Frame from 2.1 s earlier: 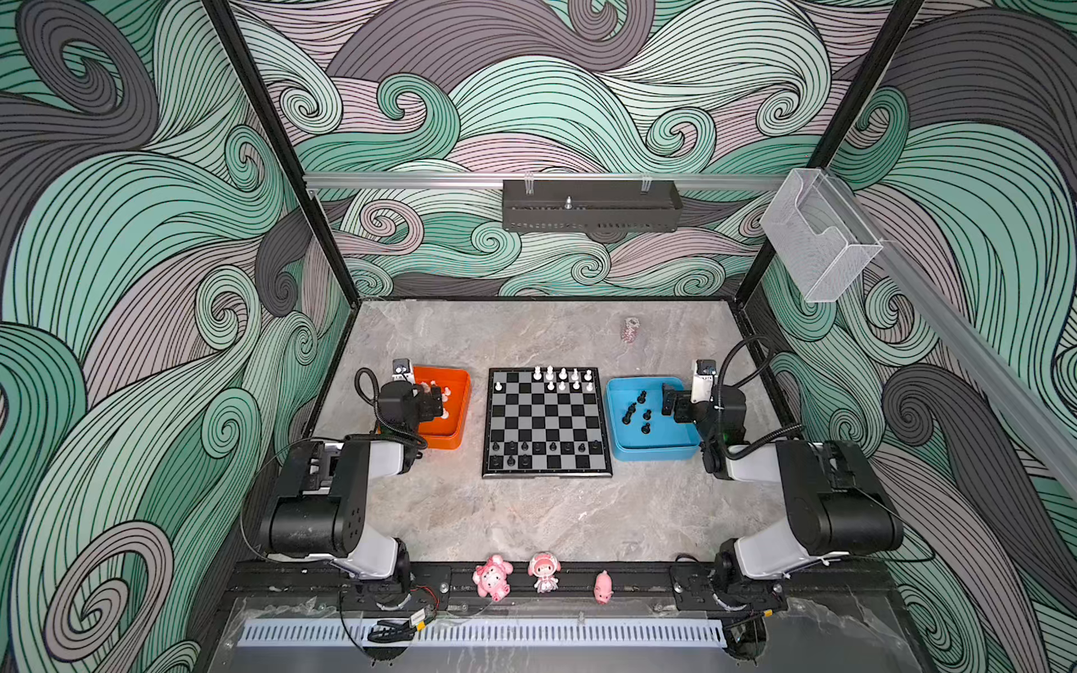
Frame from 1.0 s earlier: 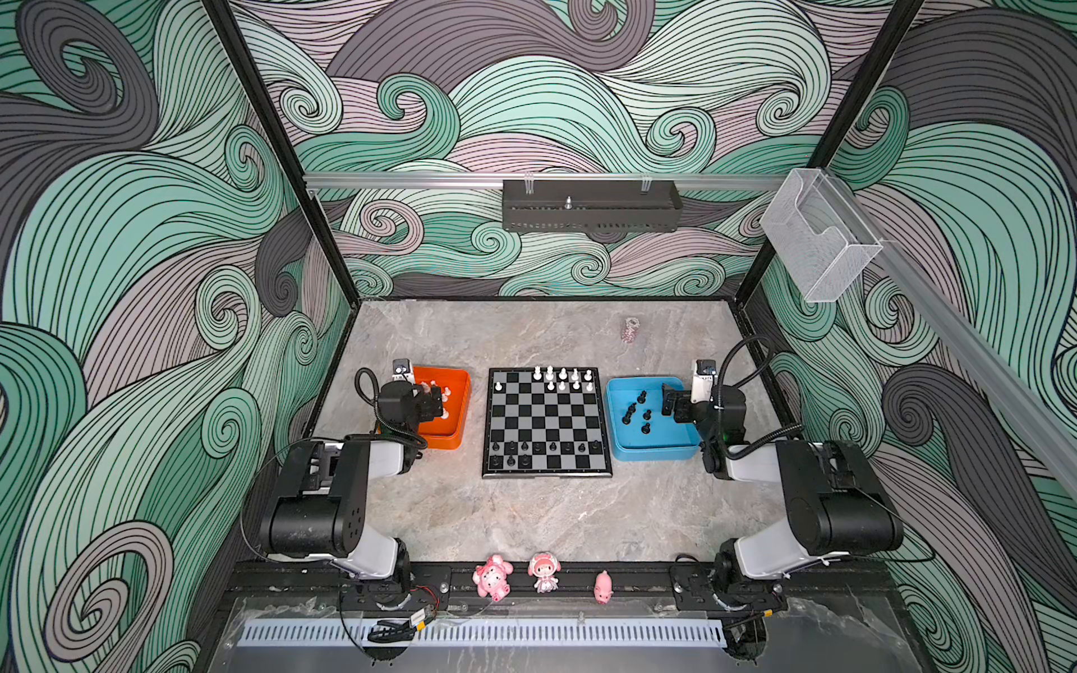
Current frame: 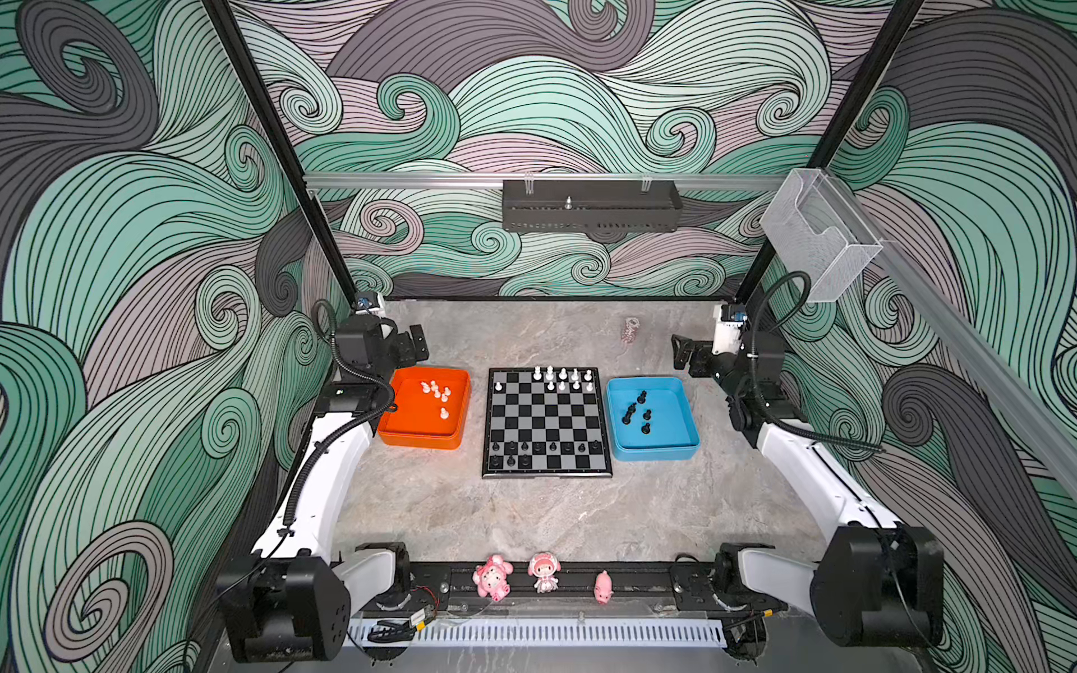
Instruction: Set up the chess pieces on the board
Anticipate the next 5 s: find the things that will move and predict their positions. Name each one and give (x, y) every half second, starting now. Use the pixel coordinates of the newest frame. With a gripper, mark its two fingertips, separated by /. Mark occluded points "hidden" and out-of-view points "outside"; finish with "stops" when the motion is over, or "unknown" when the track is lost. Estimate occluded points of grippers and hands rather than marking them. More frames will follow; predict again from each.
robot's left gripper: (373, 336)/(418, 328) (387, 341)/(432, 337) (458, 329)/(497, 335) (482, 338)/(516, 342) (483, 342)/(517, 346) stops
robot's right gripper: (674, 337)/(715, 337) (660, 341)/(695, 348) (638, 365)/(674, 368) (643, 384)/(665, 386) (641, 387)/(660, 388) (637, 390)/(655, 390) (638, 389)/(653, 389) (638, 390)/(650, 390) stops

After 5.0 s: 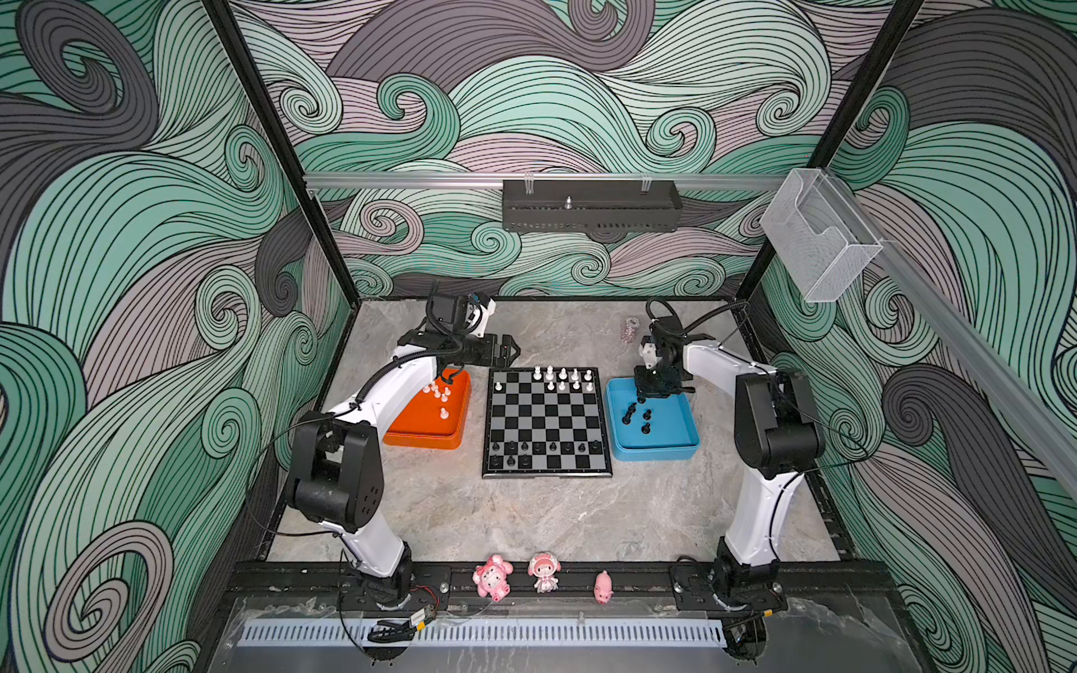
black chess piece: (641, 397) (631, 392) (620, 387) hidden hidden hidden hidden hidden hidden hidden hidden
robot's left gripper: (486, 349)/(519, 351) (487, 349)/(520, 351) (479, 346)/(513, 347) (458, 338)/(492, 335) (453, 337)/(487, 334) stops
robot's right gripper: (638, 394)/(645, 394) (639, 393)/(645, 394) (631, 376)/(637, 376) (579, 398)/(585, 397) (544, 431)/(550, 429) (534, 442)/(540, 439) (535, 449)/(540, 446) stops

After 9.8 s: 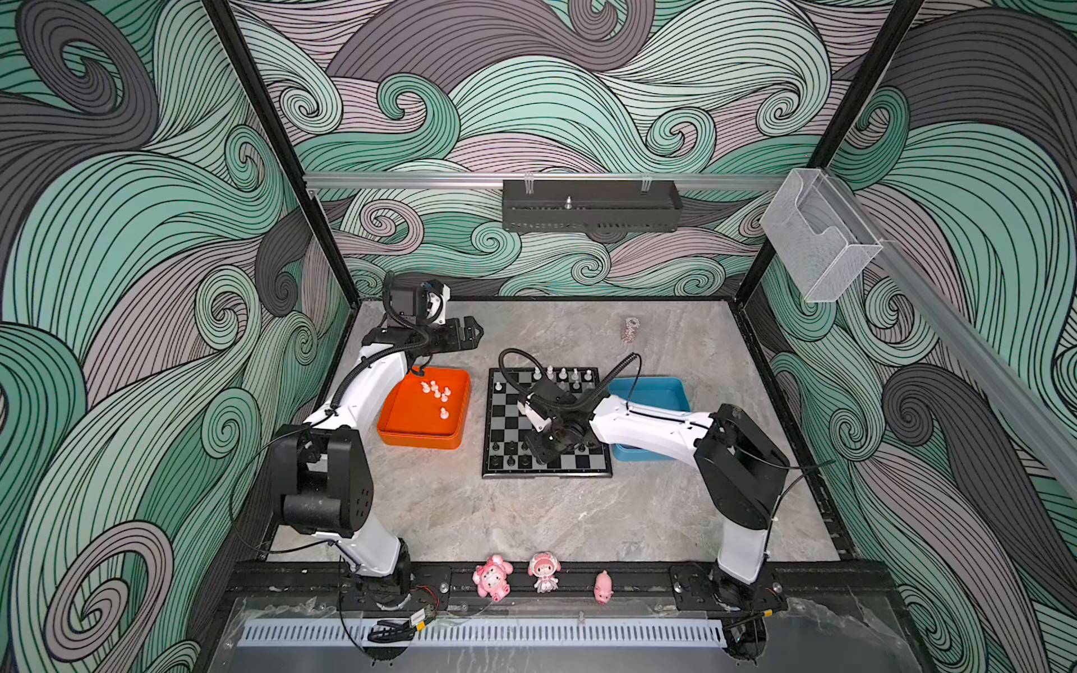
robot's left gripper: (447, 336)/(481, 331) (448, 336)/(482, 331) (448, 336)/(482, 331) (448, 336)/(482, 331) (448, 336)/(482, 331) (448, 336)/(482, 331) (448, 336)/(482, 331) (448, 336)/(482, 331) (448, 336)/(482, 331) (452, 338)/(485, 332) (508, 354)/(541, 356)
robot's right gripper: (533, 453)/(540, 450) (534, 453)/(540, 450) (534, 455)/(544, 450) (536, 455)/(544, 450) (537, 454)/(543, 451) (535, 456)/(541, 453) (535, 456)/(541, 453) (532, 458)/(543, 452) (531, 453)/(543, 447) (539, 424)/(554, 418) (603, 385)/(637, 383)

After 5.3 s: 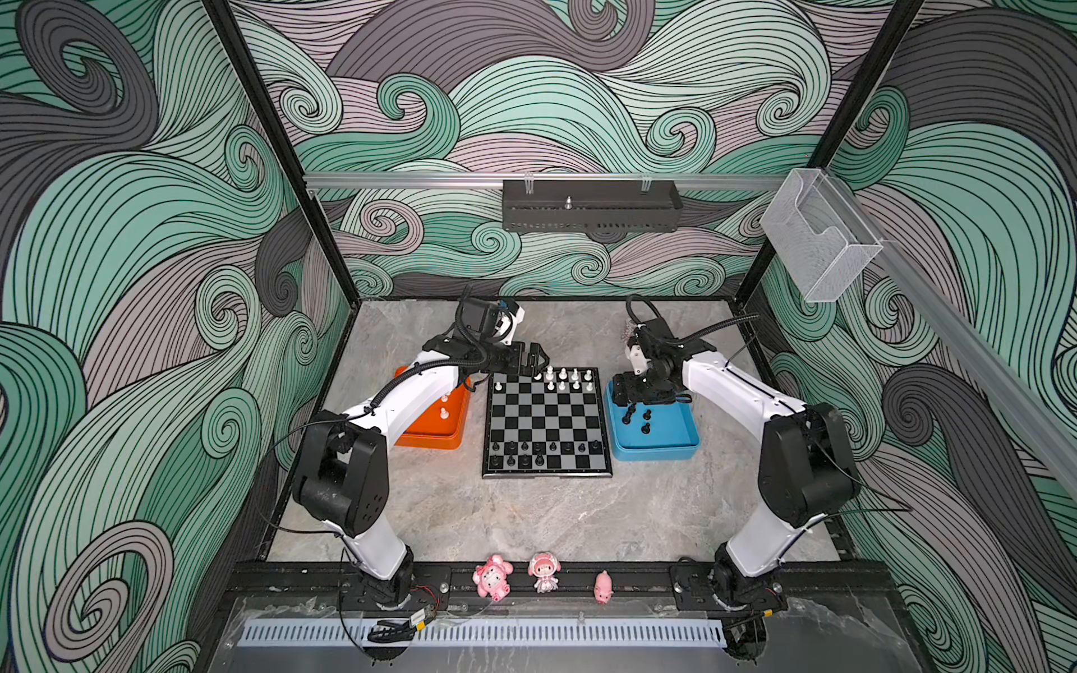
robot's left gripper: (515, 358)/(548, 361) (515, 361)/(548, 364) (515, 361)/(548, 365) (515, 361)/(548, 365) (514, 362)/(547, 365) (513, 362)/(547, 365) (488, 355)/(522, 353) (451, 340)/(483, 330) stops
robot's right gripper: (614, 400)/(645, 398) (622, 406)/(640, 405) (625, 411)/(638, 410) (625, 414)/(636, 413) (624, 414)/(634, 414) (626, 414)/(632, 413) (619, 399)/(625, 398) (572, 433)/(577, 430) (554, 453)/(559, 450) stops

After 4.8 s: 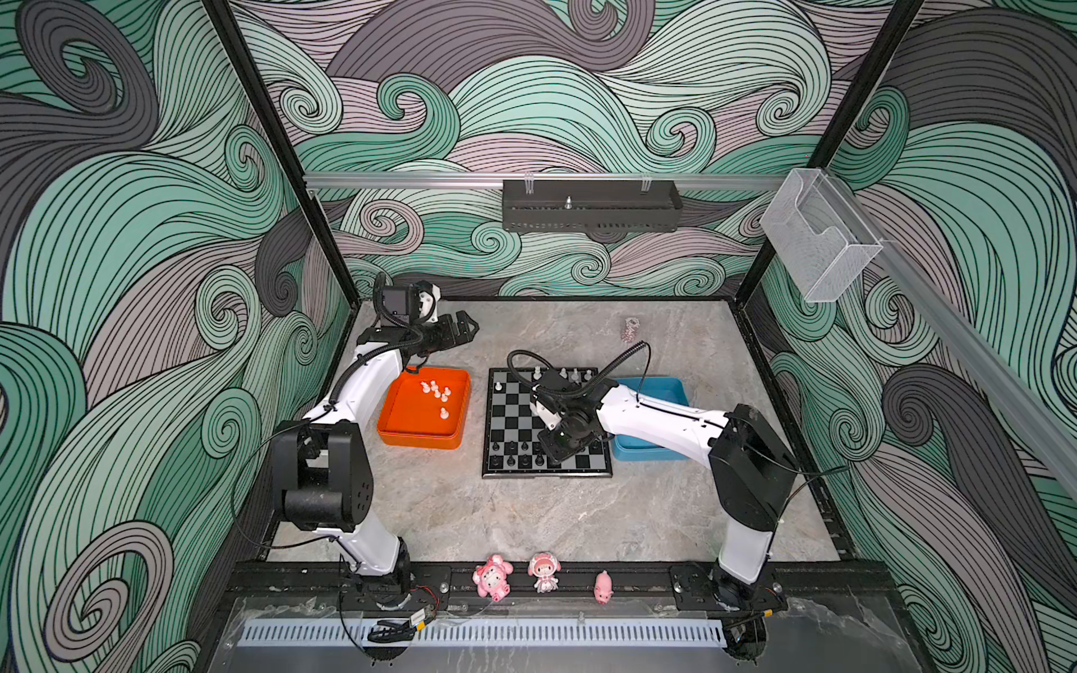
robot's left gripper: (445, 338)/(476, 326) (445, 338)/(477, 326) (446, 338)/(477, 326) (446, 338)/(477, 326) (447, 338)/(478, 326) (447, 338)/(478, 326) (414, 363)/(450, 345) (391, 389)/(422, 370) (399, 388)/(419, 372) (405, 392)/(422, 379) (413, 394)/(427, 382)
robot's right gripper: (551, 455)/(556, 452) (552, 456)/(557, 453) (551, 456)/(557, 453) (551, 456)/(558, 452) (549, 457)/(560, 451) (548, 450)/(562, 442) (571, 397)/(609, 390) (602, 386)/(640, 384) (606, 387)/(644, 385) stops

